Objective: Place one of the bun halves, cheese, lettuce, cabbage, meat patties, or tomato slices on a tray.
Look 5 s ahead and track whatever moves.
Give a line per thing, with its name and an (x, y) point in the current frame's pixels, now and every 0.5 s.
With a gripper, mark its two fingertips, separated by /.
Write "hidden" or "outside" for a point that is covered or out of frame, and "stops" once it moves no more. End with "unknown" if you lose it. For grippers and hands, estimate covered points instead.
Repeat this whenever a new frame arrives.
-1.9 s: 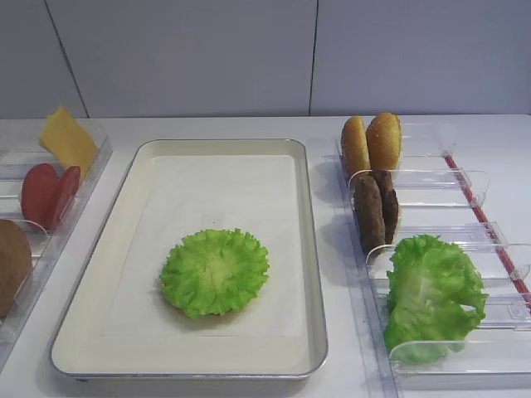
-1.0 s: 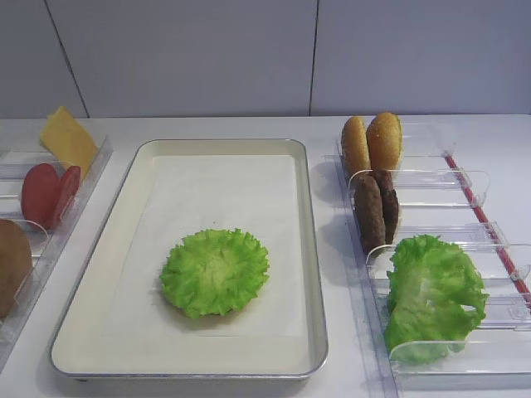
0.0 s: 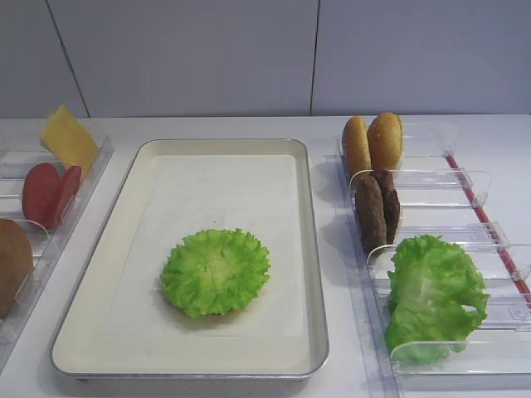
red tomato slice: (66, 197) (66, 197) (66, 197) (66, 197) (66, 197) (66, 197) (63, 197) (58, 198) (61, 182) (86, 175) (149, 230)
robot's left gripper: outside outside (12, 150)/(51, 161) (44, 151)/(85, 161) (47, 161)/(92, 173) (64, 176)/(99, 186) (72, 178)/(84, 182) (64, 181)/(68, 182) (65, 158)/(70, 159) (80, 138)/(85, 139) (141, 215)/(146, 214)

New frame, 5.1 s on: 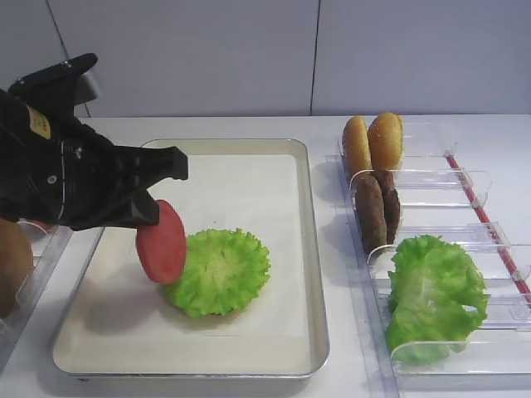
red tomato slice: (161, 241) (187, 222) (205, 217) (208, 234) (213, 247) (218, 258) (216, 259) (214, 263) stops
robot's left gripper: (151, 222)/(155, 220) (180, 228)/(184, 227) (192, 206)/(194, 204) (195, 222)/(197, 220) (193, 221)/(195, 219) (202, 232)/(203, 230) (197, 241)/(199, 239) (190, 247)/(203, 235) (184, 248)/(204, 232) (183, 239)/(204, 225) (104, 183)/(134, 183)

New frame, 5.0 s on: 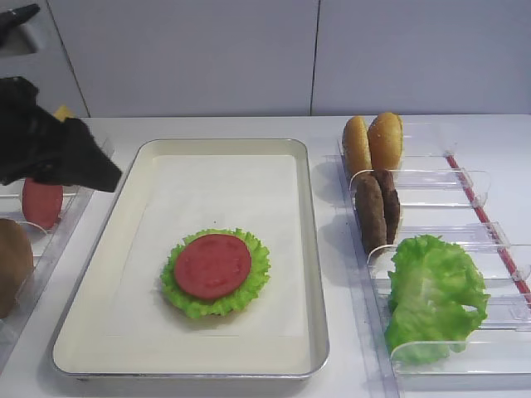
robot's left gripper: (87, 181)/(119, 184) outside outside stops

